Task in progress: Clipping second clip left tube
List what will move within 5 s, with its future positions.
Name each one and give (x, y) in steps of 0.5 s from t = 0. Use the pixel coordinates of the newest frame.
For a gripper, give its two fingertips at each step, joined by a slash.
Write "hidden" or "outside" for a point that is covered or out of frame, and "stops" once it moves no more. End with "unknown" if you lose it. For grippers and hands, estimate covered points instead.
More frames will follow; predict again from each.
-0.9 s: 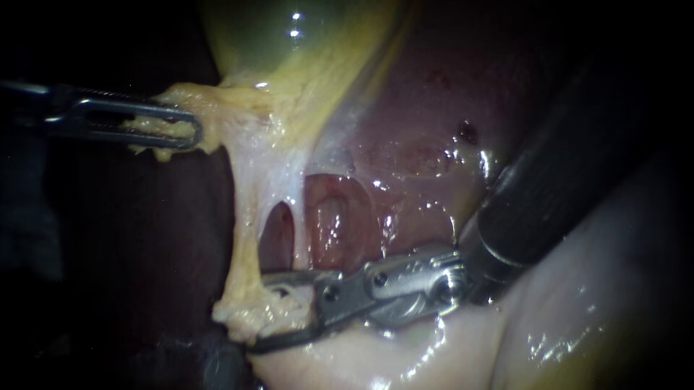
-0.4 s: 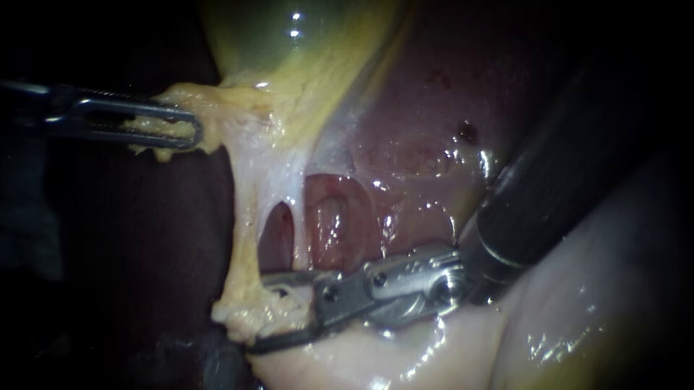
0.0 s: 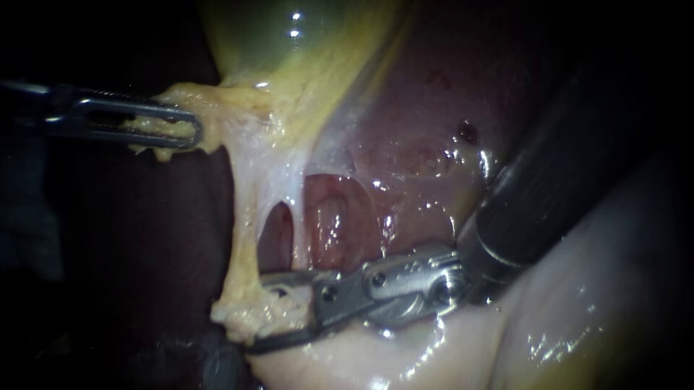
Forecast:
white surgical clip: (282, 312) (297, 298) (318, 283) (329, 269) (324, 260) (327, 255) (300, 265) (273, 276) (259, 287) (251, 298) (246, 304)
thick yellowish tissue tube: (246, 241) (258, 232) (272, 229) (277, 229) (276, 229) (279, 227) (275, 227) (269, 230) (264, 236) (259, 242) (258, 245)
right gripper: (247, 285)/(247, 349) (266, 271)/(262, 335) (288, 259)/(283, 320) (299, 246)/(293, 308) (295, 241)/(286, 298) (297, 235)/(291, 288) (268, 245)/(264, 299) (240, 256)/(238, 309) (224, 269)/(224, 319) (213, 281)/(215, 330) (206, 293)/(208, 328)

